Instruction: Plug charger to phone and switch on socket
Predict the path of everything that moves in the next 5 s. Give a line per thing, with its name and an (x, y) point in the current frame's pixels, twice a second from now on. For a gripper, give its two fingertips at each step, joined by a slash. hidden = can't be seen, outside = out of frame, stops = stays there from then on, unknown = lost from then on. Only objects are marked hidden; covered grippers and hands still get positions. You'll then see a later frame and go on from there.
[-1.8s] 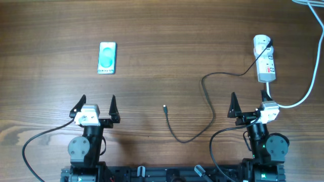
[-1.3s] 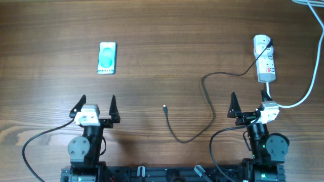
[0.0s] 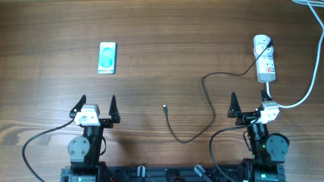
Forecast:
robot's left gripper: (86, 96)/(113, 96) (86, 96)/(113, 96) (86, 96)/(113, 96) (86, 96)/(113, 96) (86, 96)/(113, 96) (86, 96)/(113, 96) (85, 96)/(113, 96) (95, 99)/(120, 101) (89, 98)/(117, 96) (89, 78)/(117, 70) (85, 46)/(114, 40)

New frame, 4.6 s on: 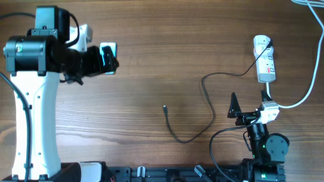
robot's left gripper: (90, 72)/(117, 64) (85, 45)/(114, 38) (82, 25)/(97, 21) (99, 33)/(99, 33) (91, 47)/(115, 42) (96, 57)/(119, 52) (98, 59)/(120, 55) (99, 61)/(120, 58) (102, 66)/(121, 62) (103, 72)/(124, 68) (104, 71)/(121, 67)

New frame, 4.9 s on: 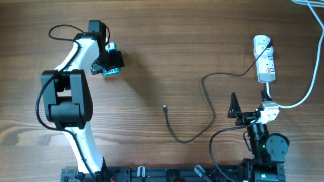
smartphone with turquoise screen: (109, 59) (110, 59) (117, 63) (127, 74) (136, 86) (140, 90) stops
robot's left gripper: (104, 72)/(122, 66) (105, 71)/(121, 67) (112, 76)/(128, 72) (127, 97)/(142, 94) (130, 102)/(152, 99) (131, 96)/(153, 92) (129, 87)/(151, 84) (120, 78)/(143, 72) (127, 87)/(149, 83) stops

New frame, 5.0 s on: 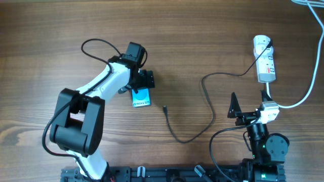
robot's left gripper: (129, 88)/(151, 84) (130, 89)/(152, 86) (129, 91)/(149, 88) (129, 92)/(149, 89) (128, 92)/(150, 89) (130, 90)/(148, 88) (130, 89)/(148, 86) (130, 89)/(147, 86) (130, 89)/(147, 87) (131, 90)/(145, 88) (128, 83)/(144, 80)

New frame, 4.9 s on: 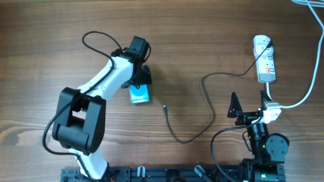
smartphone with turquoise screen: (138, 85) (136, 86) (134, 87) (133, 87) (134, 87) (134, 87) (134, 86) (134, 80) (131, 67) (133, 61) (133, 55)
robot's left gripper: (130, 83)/(145, 81) (127, 84)/(143, 82) (126, 85)/(142, 82) (124, 85)/(140, 81) (125, 85)/(141, 81) (127, 85)/(143, 81) (127, 84)/(143, 80) (123, 84)/(145, 78) (125, 61)/(144, 57) (137, 54)/(148, 54) (140, 47)/(150, 49)
robot's right gripper: (234, 93)/(261, 91) (222, 91)/(243, 89) (213, 67)/(226, 70) (168, 79)/(178, 79) (142, 92)/(157, 90) (136, 96)/(141, 95) (136, 93)/(139, 93) (139, 87)/(140, 87) (136, 77)/(136, 76) (141, 74)/(141, 74) (139, 64)/(138, 64)

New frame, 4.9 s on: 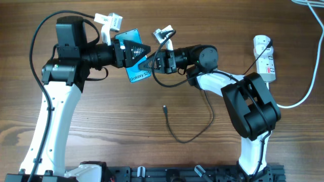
smartphone with turquoise screen: (133, 56) (132, 51) (131, 47) (130, 47) (130, 50) (129, 53) (128, 62) (126, 75) (128, 86) (133, 93) (133, 94)
robot's left gripper: (140, 47)/(150, 49) (140, 47)/(151, 50) (139, 42)/(146, 43) (138, 40)/(145, 42) (136, 43)/(139, 43) (137, 44)/(137, 45) (129, 55)/(129, 55) (131, 79)/(132, 79) (130, 82)/(130, 82) (133, 91)/(134, 91) (133, 93)/(134, 92)
robot's right gripper: (139, 66)/(139, 66) (139, 57)/(139, 57) (139, 53)/(139, 53) (134, 58)/(134, 58) (133, 61)/(132, 61) (133, 62)/(132, 61) (145, 70)/(141, 66) (144, 77)/(146, 80) (147, 78)/(159, 79) (152, 76)/(167, 76) (161, 68)/(178, 67)

